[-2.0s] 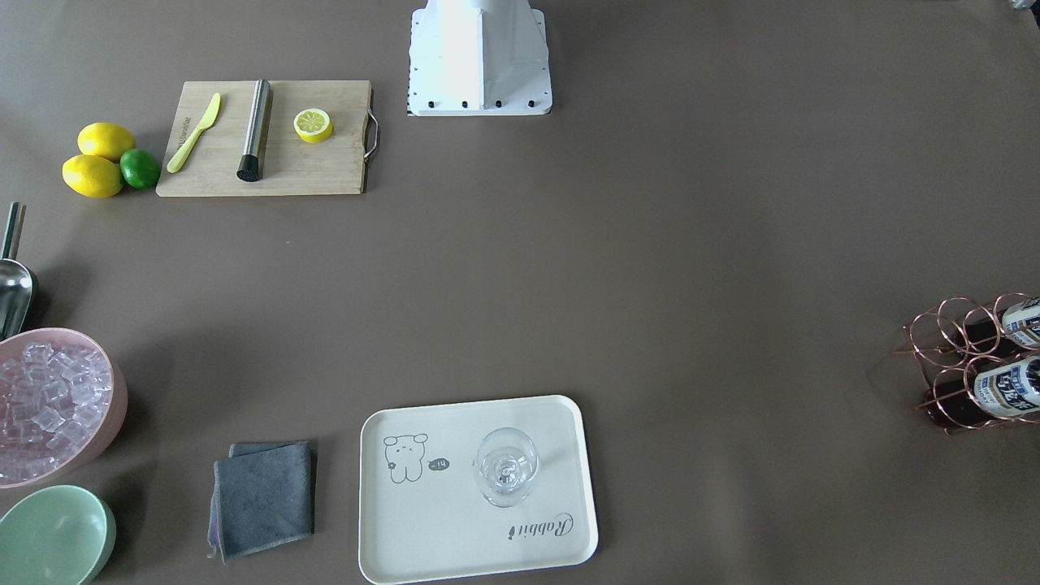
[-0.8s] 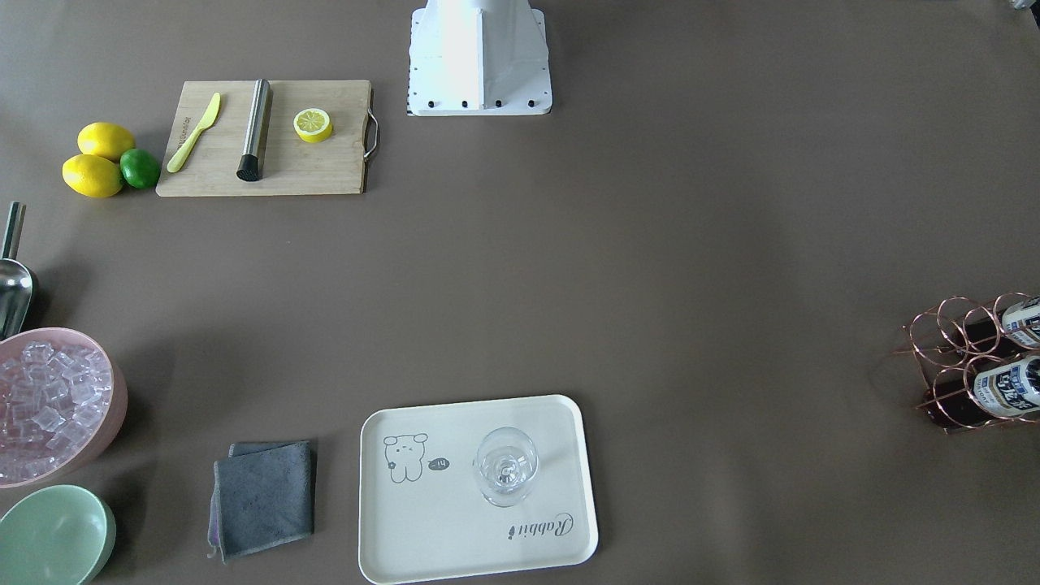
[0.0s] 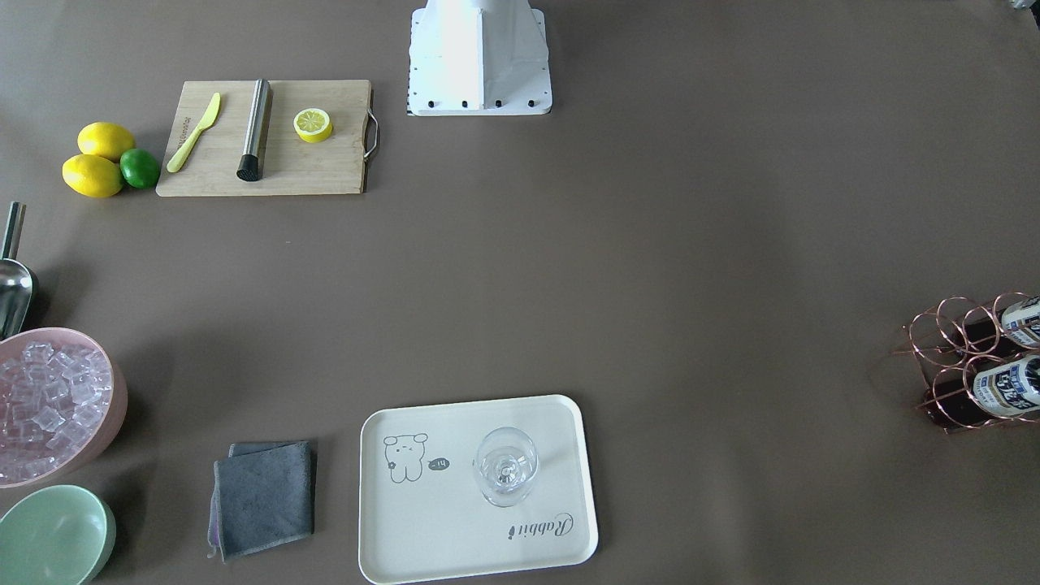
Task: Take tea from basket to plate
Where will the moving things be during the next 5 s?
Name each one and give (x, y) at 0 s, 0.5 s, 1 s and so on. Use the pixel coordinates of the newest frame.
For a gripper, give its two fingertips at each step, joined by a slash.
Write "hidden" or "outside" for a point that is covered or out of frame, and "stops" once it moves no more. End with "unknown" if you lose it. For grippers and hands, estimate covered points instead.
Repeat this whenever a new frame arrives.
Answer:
copper wire basket: (1004, 359) (998, 329) (981, 297) (964, 267) (955, 258) (859, 255) (744, 254) (664, 242) (595, 227) (550, 217) (541, 216)
tea bottle with white cap: (998, 390) (988, 367) (962, 332) (938, 301) (929, 291) (818, 288) (686, 286) (601, 273) (532, 256) (487, 245) (479, 245)
tea bottle with white cap: (1022, 325) (1014, 295) (995, 260) (977, 228) (971, 219) (870, 220) (749, 222) (666, 213) (597, 200) (552, 191) (541, 190)
tea bottle with white cap: hidden hidden hidden (1038, 303) (1034, 293) (936, 292) (818, 294) (734, 280) (662, 260) (615, 248) (605, 246)
robot's left gripper: outside outside outside outside outside (949, 204)/(939, 187) (749, 177)/(744, 160) (631, 153)/(628, 137) (569, 139)/(567, 124) (544, 156)/(542, 141) (539, 153)/(537, 138)
robot's right gripper: outside outside outside outside outside outside outside outside (58, 291)/outside (261, 297)/(191, 348) (381, 265)/(317, 314)

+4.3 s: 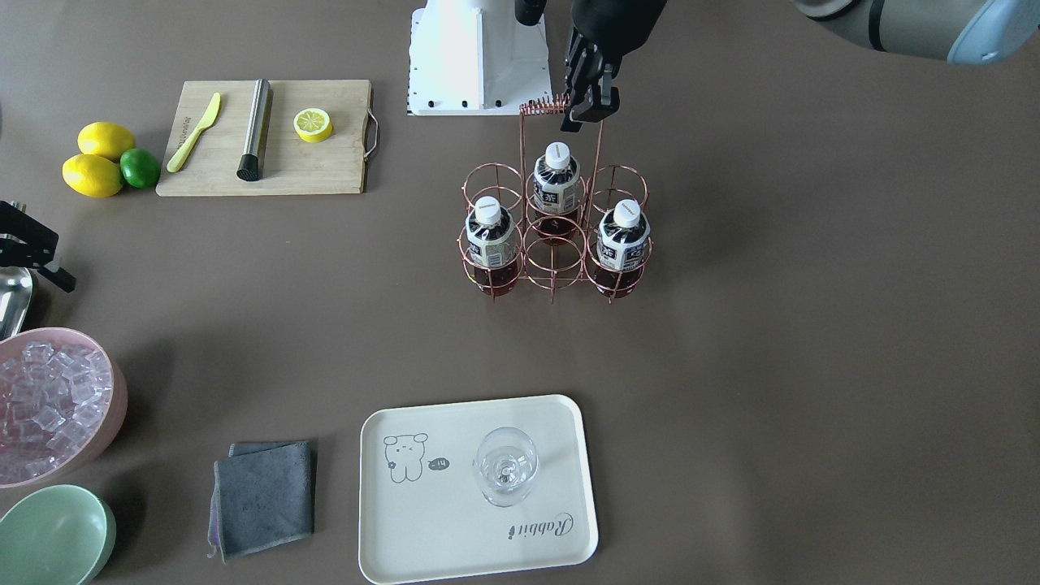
copper wire basket: (554, 218) (545, 217) (535, 216) (526, 215) (525, 214) (525, 213) (525, 213) (526, 213) (529, 214) stops
tea bottle with white cap: (491, 245) (482, 245) (474, 245) (466, 245) (465, 244) (465, 243) stops
tea bottle with white cap: (556, 192) (545, 191) (535, 190) (525, 189) (524, 187) (525, 186) (525, 185) (526, 185) (530, 186) stops
tea bottle with white cap: (619, 249) (609, 247) (599, 246) (589, 244) (588, 243) (588, 242) (588, 242) (589, 243) (591, 245) stops
robot's right gripper: (165, 299)/(94, 346) (365, 282)/(300, 331) (389, 243)/(326, 292) (431, 209)/(367, 252) (466, 204)/(402, 242) (478, 198)/(416, 233) (483, 194)/(422, 228) (486, 195)/(426, 228) (480, 206)/(431, 233) (482, 208)/(437, 232) (495, 207)/(450, 230)

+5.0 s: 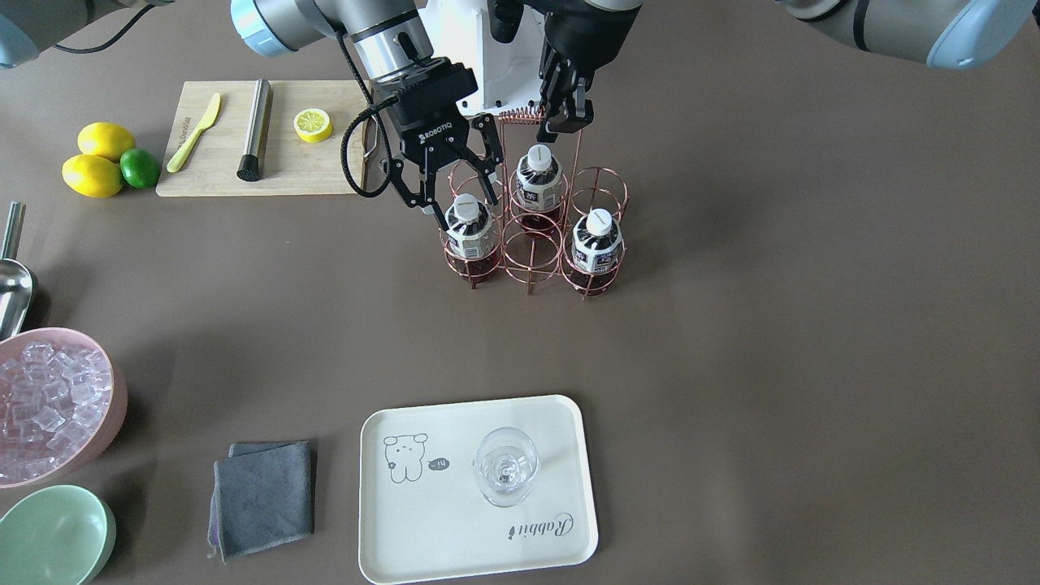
copper wire basket: (535, 215) (533, 214) (531, 213) (528, 213) (524, 214) (516, 218) (529, 229) (597, 259) (689, 274) (782, 288) (855, 328)
tea bottle with white cap: (471, 237) (468, 238) (465, 239) (463, 235) (425, 239) (321, 258) (246, 307) (249, 439) (310, 464) (374, 485) (389, 487)
tea bottle with white cap: (538, 187) (536, 186) (533, 185) (528, 184) (524, 186) (520, 191) (534, 202) (598, 227) (688, 239) (779, 251) (857, 292)
tea bottle with white cap: (595, 250) (595, 247) (595, 244) (593, 240) (590, 240) (584, 249) (601, 261) (678, 285) (774, 296) (869, 306) (939, 357)
robot's left gripper: (546, 150)/(544, 135) (547, 151)/(545, 137) (548, 152)/(545, 138) (548, 152)/(545, 138) (549, 153)/(546, 139) (550, 151)/(548, 137) (580, 154)/(577, 139) (678, 176)/(670, 161) (860, 205)/(846, 189) (1038, 240)/(1024, 222) outside
robot's right gripper: (495, 207)/(450, 230) (492, 207)/(448, 230) (479, 215)/(457, 227) (463, 201)/(439, 213) (428, 168)/(397, 182) (316, 154)/(277, 171) (200, 252)/(158, 264) (200, 400)/(161, 413) (303, 482)/(267, 493) (369, 485)/(335, 494) (383, 487)/(350, 495)

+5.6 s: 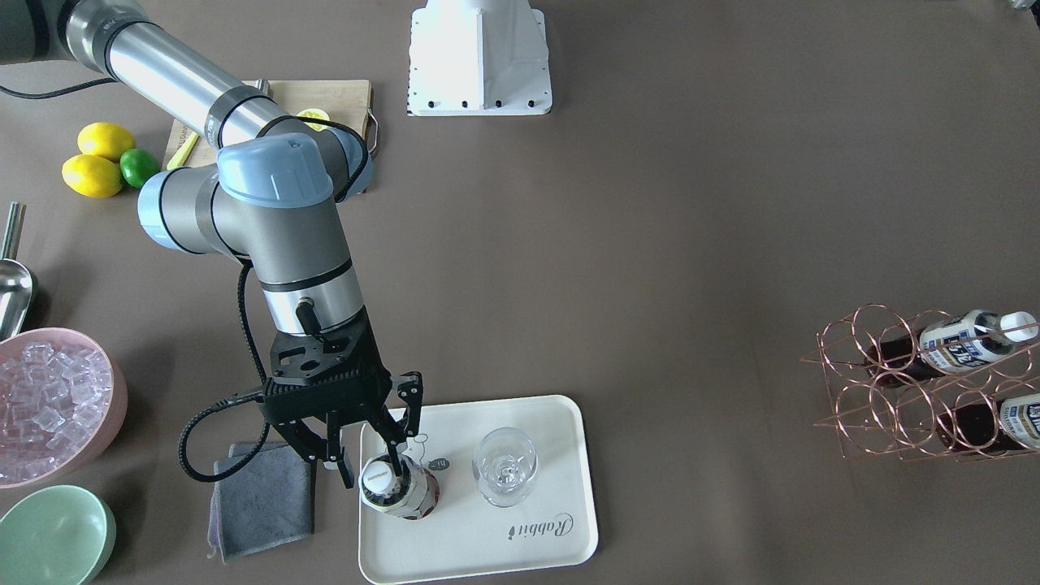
copper wire basket: (939, 380) (949, 395) (959, 409) stops
tea bottle with white cap: (949, 348) (960, 362) (971, 376) (978, 385) (978, 385) (978, 384) (979, 381) stops
tea bottle with white cap: (1017, 424) (1023, 437) (1030, 450) (1034, 458) (1035, 456) (1035, 454) (1035, 451) (1035, 449) (1033, 445) stops
robot's right gripper: (408, 471)/(341, 488) (416, 458)/(327, 481) (331, 384)/(223, 395) (98, 301)/outside outside outside outside outside stops

